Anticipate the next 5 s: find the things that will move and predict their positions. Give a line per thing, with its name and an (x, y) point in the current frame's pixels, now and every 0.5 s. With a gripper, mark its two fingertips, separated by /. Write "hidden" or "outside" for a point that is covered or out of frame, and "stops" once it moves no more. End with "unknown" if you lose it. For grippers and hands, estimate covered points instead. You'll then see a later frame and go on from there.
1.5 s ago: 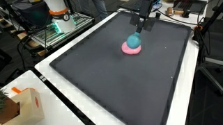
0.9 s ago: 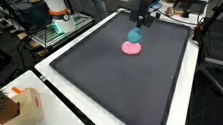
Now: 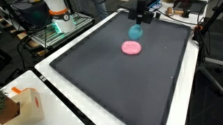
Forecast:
teal ball-tipped tool: (136, 32) (136, 30) (136, 28) (136, 22) (135, 20) hidden hidden hidden hidden hidden hidden
gripper: (139, 22)/(141, 17) (139, 22)/(140, 17) (139, 21)/(140, 15) (138, 17)/(139, 8) (136, 20)/(136, 9) (131, 23)/(130, 12) (130, 32)/(129, 21) (131, 37)/(129, 28) (132, 39)/(131, 29) (134, 36)/(133, 27) (139, 27)/(137, 16)

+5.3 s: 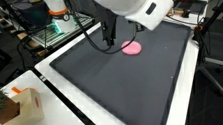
teal ball-tipped tool: hidden (142, 24) (141, 28) (138, 28) (135, 26) (134, 25) (133, 25) (131, 26) (127, 28) hidden hidden
gripper: (141, 23)/(140, 11) (143, 22)/(143, 11) (144, 23)/(144, 14) (141, 21)/(141, 13) (138, 17)/(138, 10) (137, 16)/(137, 10) (137, 16)/(137, 10) (134, 20)/(134, 12) (128, 28)/(127, 18) (127, 37)/(127, 27) (125, 43)/(125, 34)

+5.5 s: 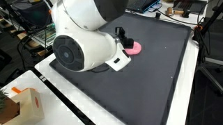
teal ball-tipped tool: hidden hidden hidden hidden hidden hidden hidden hidden hidden (130, 41) (134, 37)
gripper: (123, 47)/(124, 39) (123, 50)/(124, 41) (124, 52)/(125, 44) (124, 53)/(125, 45) (123, 54)/(125, 46) (123, 54)/(125, 45) (124, 53)/(126, 45) (125, 51)/(127, 43) (128, 48)/(129, 40) (131, 42)/(133, 33) (138, 33)/(138, 24)

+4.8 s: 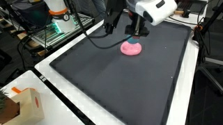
teal ball-tipped tool: (133, 38) (136, 35) (137, 31) (135, 27) (135, 27) (135, 27) (137, 27) (138, 27) (136, 29) (133, 33) (131, 38)
gripper: (135, 37)/(136, 28) (140, 29)/(141, 21) (141, 22)/(141, 16) (140, 16)/(140, 11) (140, 16)/(139, 11) (139, 16)/(139, 11) (143, 12)/(142, 9) (147, 11)/(146, 11) (145, 14)/(144, 16) (141, 18)/(142, 22) (140, 25)/(141, 29)

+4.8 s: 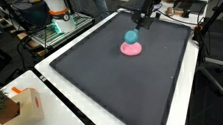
teal ball-tipped tool: (132, 36) (130, 41) (130, 43) (132, 42) (134, 39) (137, 30) (139, 23) (139, 18) (139, 16) (139, 17) (139, 20)
gripper: (141, 23)/(141, 26) (139, 28)/(140, 32) (139, 30)/(141, 34) (141, 30)/(143, 33) (144, 25)/(145, 27) (147, 17)/(148, 17) (147, 10)/(149, 7) (147, 4)/outside (146, 3)/outside (146, 7)/(148, 1) (142, 14)/(145, 4)

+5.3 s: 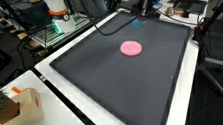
teal ball-tipped tool: (139, 22) (136, 28) hidden hidden hidden hidden hidden hidden (132, 35) (136, 29) (135, 22)
gripper: (141, 19)/(143, 8) (138, 29)/(139, 18) (130, 31)/(131, 21) (126, 35)/(127, 25) (126, 39)/(126, 30) (128, 44)/(129, 34) (132, 46)/(133, 37) (133, 44)/(135, 35) (134, 36)/(136, 27) (138, 25)/(140, 16) (138, 15)/(139, 7)

